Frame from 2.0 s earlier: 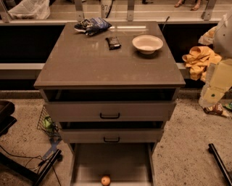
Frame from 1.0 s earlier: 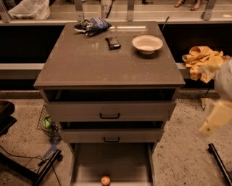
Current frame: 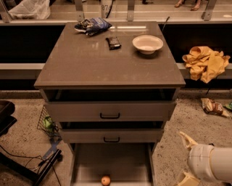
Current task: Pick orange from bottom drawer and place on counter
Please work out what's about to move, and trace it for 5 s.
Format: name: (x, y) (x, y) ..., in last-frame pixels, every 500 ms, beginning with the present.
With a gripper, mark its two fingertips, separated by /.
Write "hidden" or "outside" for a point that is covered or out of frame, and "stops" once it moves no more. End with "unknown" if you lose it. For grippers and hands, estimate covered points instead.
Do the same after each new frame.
robot gripper with yellow fingers: (179, 132)/(170, 185) (178, 131)/(166, 184) (177, 131)/(165, 183) (165, 134)/(154, 181) (145, 138)/(136, 179) (138, 147)/(131, 183) (132, 155)/(127, 185) (122, 159)/(118, 185) (112, 161)/(108, 185) (104, 163)/(102, 185) (103, 165)/(102, 185)

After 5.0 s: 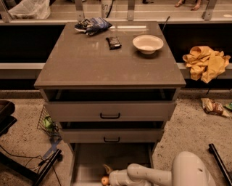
orange: (105, 181) (105, 181) (105, 181) (105, 182) (104, 181) (103, 178) (104, 177) (108, 165) (109, 156) (109, 151) (108, 150)
robot gripper with yellow fingers: (103, 165)/(102, 185) (105, 172)/(103, 185) (104, 175)/(102, 185) (103, 176)/(102, 185) (101, 174)/(100, 185) (100, 172)/(99, 185) (101, 169)/(99, 185) (104, 158)/(102, 173) (105, 149)/(103, 163) (105, 143)/(102, 157) (104, 142)/(101, 156)

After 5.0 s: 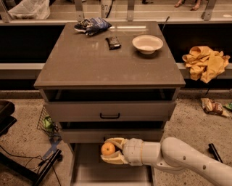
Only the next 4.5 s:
orange: (108, 150) (111, 132) (110, 110) (108, 85) (105, 60) (91, 57) (91, 62) (93, 67) stops
robot gripper with yellow fingers: (104, 142)/(101, 156) (108, 123)/(102, 138) (108, 102)/(101, 115) (107, 78)/(98, 90) (105, 54)/(95, 65) (92, 51)/(82, 62) (93, 56)/(82, 66) (95, 61)/(85, 71) stops

